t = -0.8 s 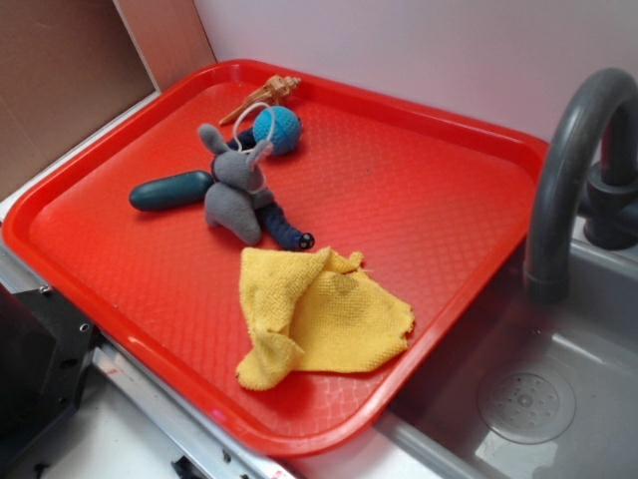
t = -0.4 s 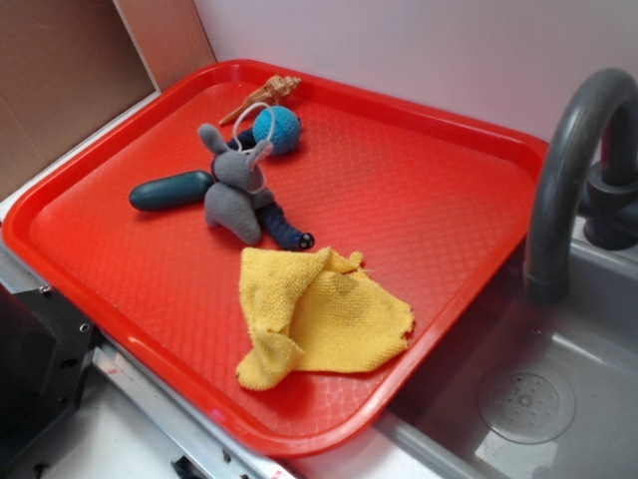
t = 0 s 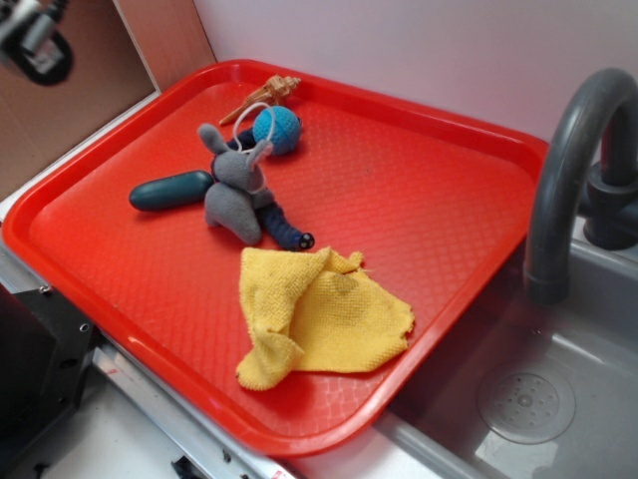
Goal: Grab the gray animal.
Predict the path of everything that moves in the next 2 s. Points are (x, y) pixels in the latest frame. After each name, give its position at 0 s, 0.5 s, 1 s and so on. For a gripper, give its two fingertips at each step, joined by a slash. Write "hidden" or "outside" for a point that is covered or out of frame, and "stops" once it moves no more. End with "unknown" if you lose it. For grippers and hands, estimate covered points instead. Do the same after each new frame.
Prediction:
robot's right gripper: (14, 39)/(67, 56) (119, 87)/(170, 105) (195, 135)/(245, 161) (219, 163)/(268, 190) (239, 175)/(281, 199)

